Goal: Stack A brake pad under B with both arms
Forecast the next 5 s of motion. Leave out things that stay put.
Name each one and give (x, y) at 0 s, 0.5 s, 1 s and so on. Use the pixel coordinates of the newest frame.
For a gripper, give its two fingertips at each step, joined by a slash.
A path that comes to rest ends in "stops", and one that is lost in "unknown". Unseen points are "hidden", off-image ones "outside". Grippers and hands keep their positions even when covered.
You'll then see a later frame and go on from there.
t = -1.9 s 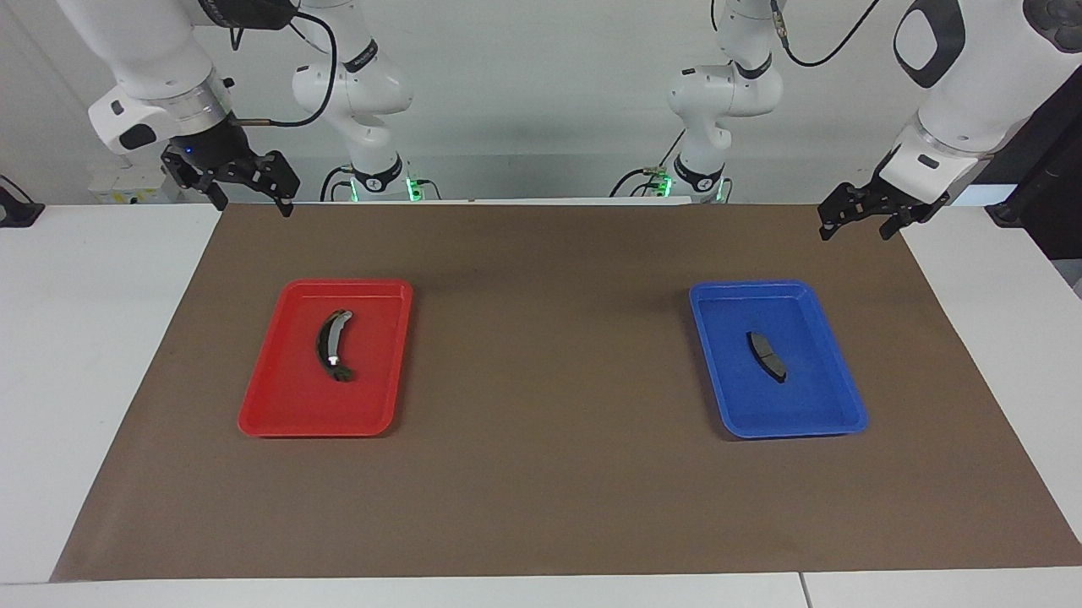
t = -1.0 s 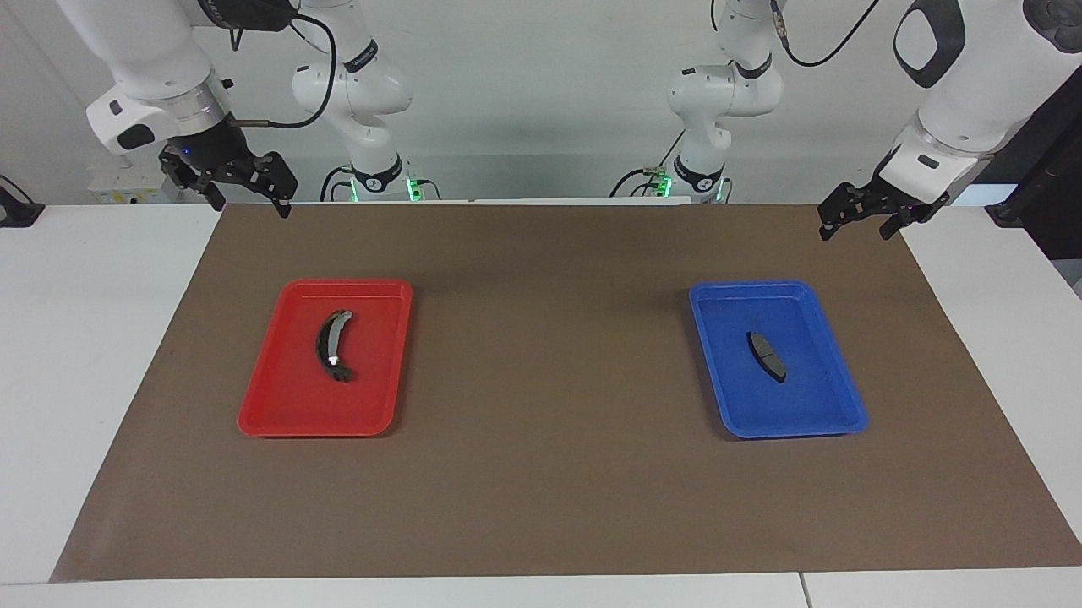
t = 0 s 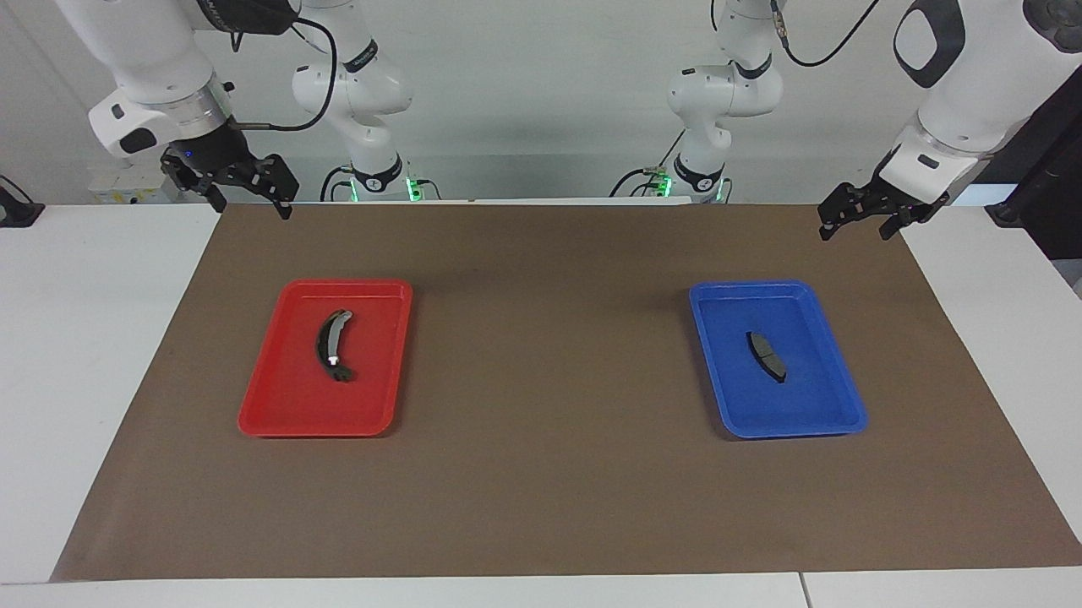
curved black and grey brake shoe: (335, 345) (335, 345) (335, 345) (335, 345) (335, 345) (335, 345) (335, 345) (335, 345) (334, 342) (332, 326) (377, 313)
flat dark brake pad: (766, 356) (766, 356) (766, 356) (766, 356) (766, 356) (766, 356) (757, 354) (700, 345) (606, 345) (566, 351) (566, 351)
robot's left gripper: (831, 233)/(887, 231) (831, 233)/(887, 231) (831, 232)/(886, 230) (814, 286)/(866, 283) (774, 342)/(816, 335) (758, 361)/(790, 353) (758, 359)/(774, 355) (689, 345)/(707, 342) (595, 347)/(613, 346) (554, 354)/(576, 353) (602, 350)/(647, 343)
robot's right gripper: (222, 207)/(283, 213) (222, 207)/(283, 213) (224, 224)/(284, 230) (251, 262)/(307, 266) (289, 329)/(339, 328) (304, 346)/(351, 342) (310, 351)/(354, 345) (322, 352)/(346, 348) (323, 353)/(344, 351) (319, 327)/(341, 326) (362, 315)/(385, 312)

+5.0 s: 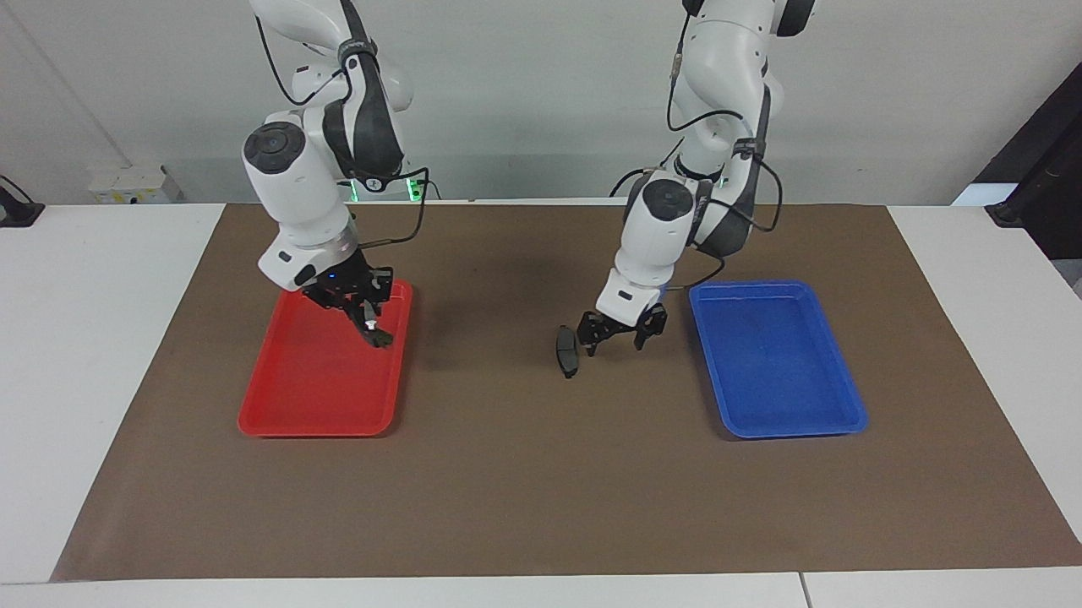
curved black and grey brake shoe: (369, 314) (466, 306) (543, 336) (557, 343) stops
robot's left gripper: (593, 353)/(637, 347) (708, 314)/(756, 309) (805, 268)/(855, 265) (828, 235)/(881, 233) (830, 235)/(884, 234) (831, 235)/(885, 234) (831, 236)/(885, 234) stops
robot's right gripper: (354, 315)/(378, 313) (451, 309)/(473, 307) (526, 337)/(547, 337) (540, 347)/(561, 347) (537, 350)/(557, 349) (543, 349)/(563, 347) (545, 348)/(565, 346) (537, 347)/(572, 344) (498, 332)/(547, 332) (356, 320)/(410, 329) (275, 254)/(332, 265)

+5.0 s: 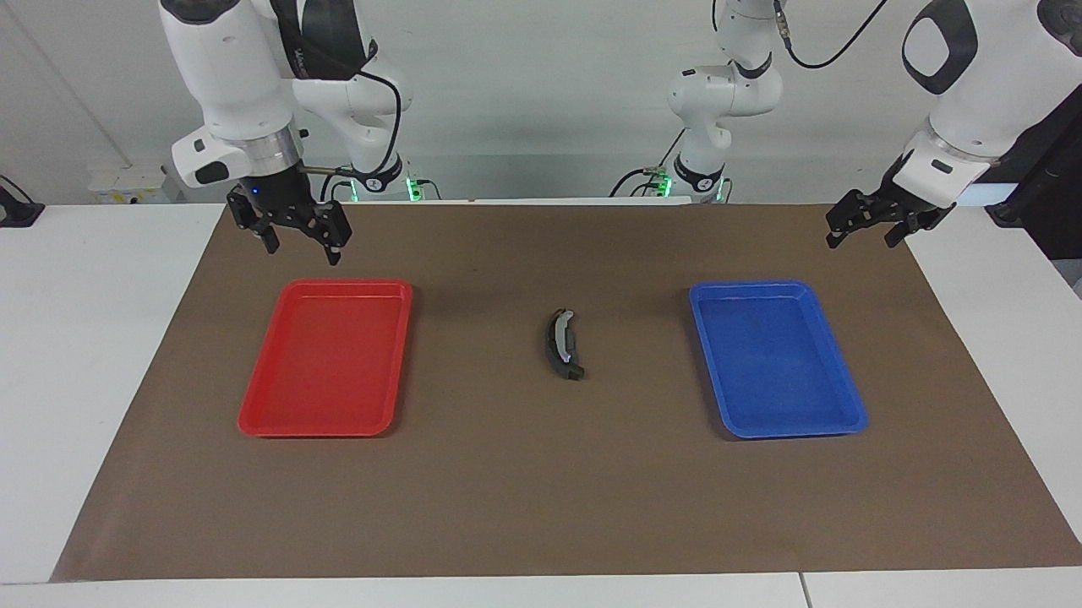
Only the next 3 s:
robot's right gripper: (274, 248)/(331, 260) (213, 215)/(272, 224) (208, 223)/(269, 229) stops

